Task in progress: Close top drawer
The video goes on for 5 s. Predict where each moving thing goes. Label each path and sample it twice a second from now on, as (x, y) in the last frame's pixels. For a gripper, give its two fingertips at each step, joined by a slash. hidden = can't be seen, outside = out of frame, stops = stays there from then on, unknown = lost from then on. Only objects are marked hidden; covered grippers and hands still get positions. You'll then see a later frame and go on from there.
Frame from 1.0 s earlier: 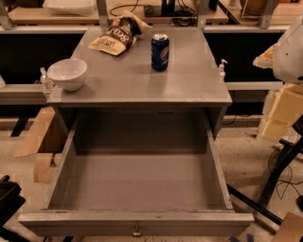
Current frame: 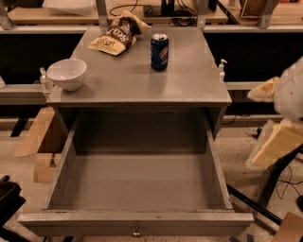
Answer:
gray wooden drawer: (139, 171) (139, 171) (139, 171) (139, 171) (139, 171) (139, 171) (139, 168) (139, 163) (139, 158) (140, 154) (140, 150)
white gripper with yellow fingers: (248, 95)/(250, 165) (239, 153)/(236, 182) (228, 191)/(229, 203) (222, 213)/(224, 221) (221, 224)/(221, 232) (212, 238)/(212, 240) (204, 232)/(205, 238) (198, 223)/(198, 232) (194, 216)/(195, 225) (188, 205)/(187, 212) (183, 196)/(183, 203)

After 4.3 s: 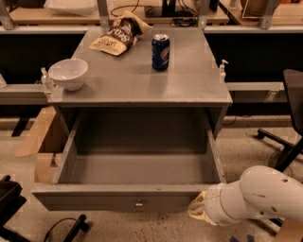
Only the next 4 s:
gray wooden drawer: (140, 156) (140, 151) (140, 147) (140, 143) (140, 140) (140, 138) (141, 132) (141, 129) (142, 121)
white gripper with yellow fingers: (189, 208)/(189, 215) (185, 199)/(185, 206) (181, 190)/(180, 197) (177, 183)/(177, 189) (175, 178)/(175, 184) (173, 173)/(173, 179) (172, 170)/(172, 175) (171, 159)/(171, 165) (172, 148)/(171, 154)

